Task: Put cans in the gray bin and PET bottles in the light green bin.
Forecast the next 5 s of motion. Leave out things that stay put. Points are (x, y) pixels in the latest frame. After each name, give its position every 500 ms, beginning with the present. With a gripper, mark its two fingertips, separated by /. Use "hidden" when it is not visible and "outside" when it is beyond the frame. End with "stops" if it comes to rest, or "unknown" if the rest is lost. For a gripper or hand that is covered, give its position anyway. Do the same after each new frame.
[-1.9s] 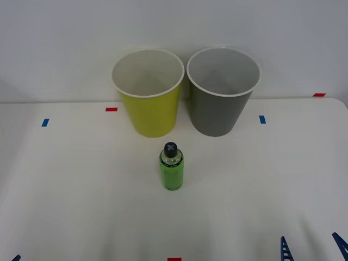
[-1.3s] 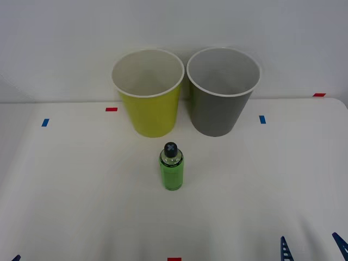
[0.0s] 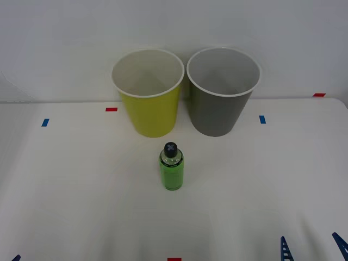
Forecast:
robot's left gripper: outside/(21, 258) outside/(21, 258) outside/(21, 258) (78, 257)/(30, 247) (115, 229)/(78, 209) (138, 218)/(104, 194) (146, 207)/(114, 183) (165, 193)/(136, 169) (172, 189)/(143, 165) (179, 185)/(150, 161) (190, 174)/(161, 152)

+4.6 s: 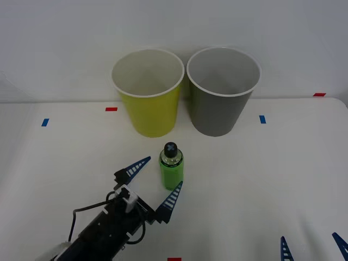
green PET bottle with black cap: (172, 166) (172, 166) (175, 166) (178, 165) (181, 162) (176, 150) (153, 126) (129, 102) (120, 69) (117, 32) (136, 20)
robot's left gripper: (180, 183)/(151, 160) (194, 172)/(165, 150) (202, 165)/(173, 144) (194, 158)/(184, 151) (191, 157)/(186, 154) (191, 148)/(186, 144) (178, 132)/(173, 128) (144, 99)/(137, 96) (124, 67)/(116, 64) (126, 19)/(118, 16) (147, 5)/(140, 3)

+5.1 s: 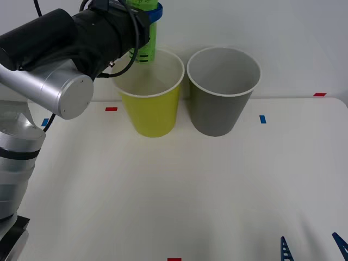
green PET bottle with black cap: (142, 18) (147, 20) (149, 19) (152, 68) hidden hidden hidden hidden hidden hidden hidden
robot's left gripper: (153, 5)/(146, 3) (158, 10)/(151, 7) (160, 8)/(152, 6) (172, 11)/outside (168, 3)/outside (140, 68)/(99, 57) (121, 118)/(82, 113) (110, 141)/(72, 135) (105, 175)/(67, 169) (98, 212)/(58, 200) (86, 230)/(41, 217)

